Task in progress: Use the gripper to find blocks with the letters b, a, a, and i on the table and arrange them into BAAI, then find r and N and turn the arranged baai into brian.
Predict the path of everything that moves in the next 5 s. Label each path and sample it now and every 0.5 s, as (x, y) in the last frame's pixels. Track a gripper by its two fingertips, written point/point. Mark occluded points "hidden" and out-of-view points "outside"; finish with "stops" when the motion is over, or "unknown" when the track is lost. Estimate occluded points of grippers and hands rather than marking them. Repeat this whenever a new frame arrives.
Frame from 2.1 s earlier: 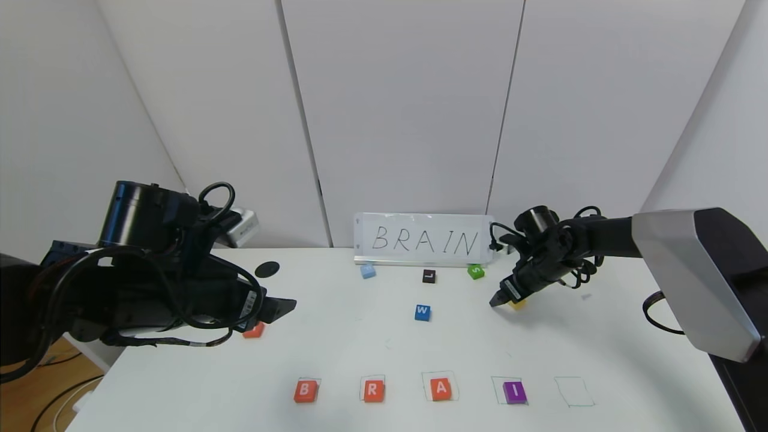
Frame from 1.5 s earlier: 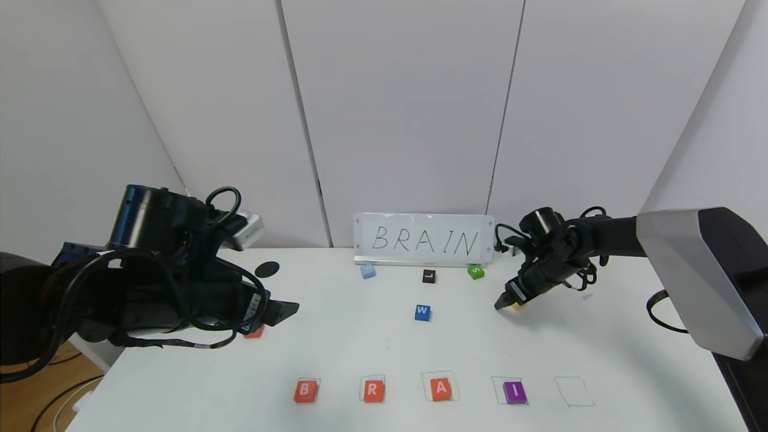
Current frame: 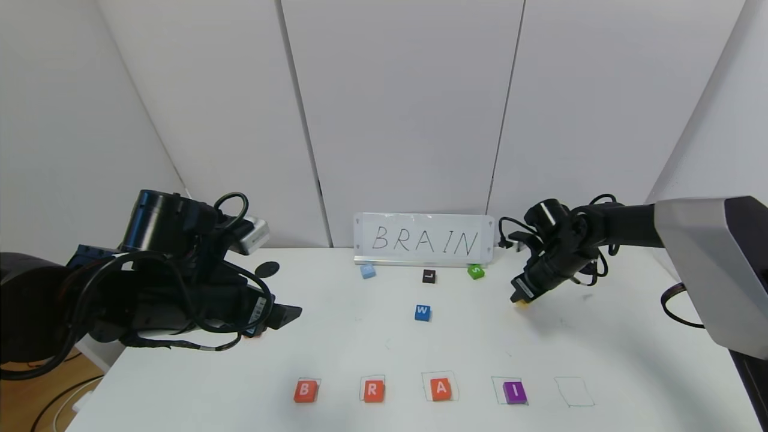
yellow letter N block: (522, 300) (543, 312) (567, 330) (588, 356) (584, 373) (581, 386) (580, 391) stops
robot's left gripper: (239, 291)/(293, 312) (240, 293)/(294, 313) (244, 298)/(297, 320) (246, 300)/(299, 323) (250, 304)/(302, 329) (252, 307)/(304, 334) (252, 307)/(304, 334) (252, 308)/(304, 335) (260, 306)/(310, 335) (262, 311)/(312, 341) (263, 311)/(312, 341)
robot's right gripper: (524, 300)/(533, 295) (548, 303)/(556, 296) (571, 342)/(573, 329) (595, 372)/(591, 355) (596, 391)/(591, 373) (589, 404)/(583, 386) (589, 408)/(583, 389) (589, 408)/(583, 389) stops

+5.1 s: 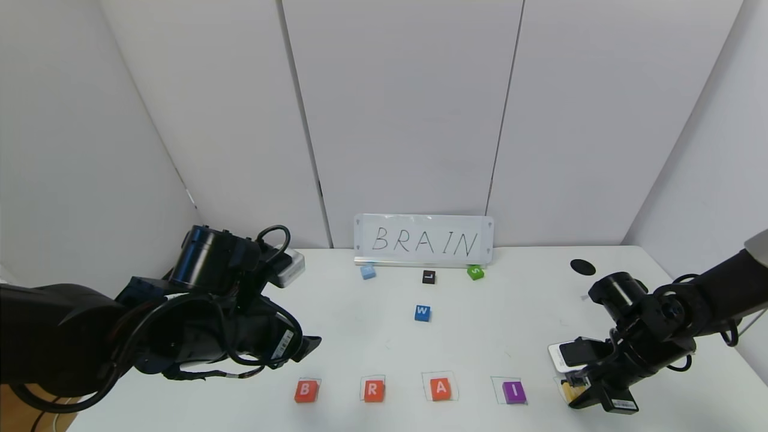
robot's left gripper: (263, 311)/(312, 341) (263, 311)/(312, 341) (263, 311)/(312, 341) (264, 313)/(313, 343) (264, 313)/(314, 344) (262, 309)/(312, 340) (258, 306)/(309, 335) (229, 311)/(287, 335) (161, 303)/(236, 318) (25, 308)/(128, 325) outside
robot's right gripper: (585, 411)/(578, 393) (585, 411)/(578, 393) (585, 411)/(578, 393) (586, 415)/(573, 379) (590, 420)/(570, 368) (599, 408)/(587, 351) (627, 362)/(639, 322) (635, 328)/(670, 310) (677, 260)/(746, 258) outside outside

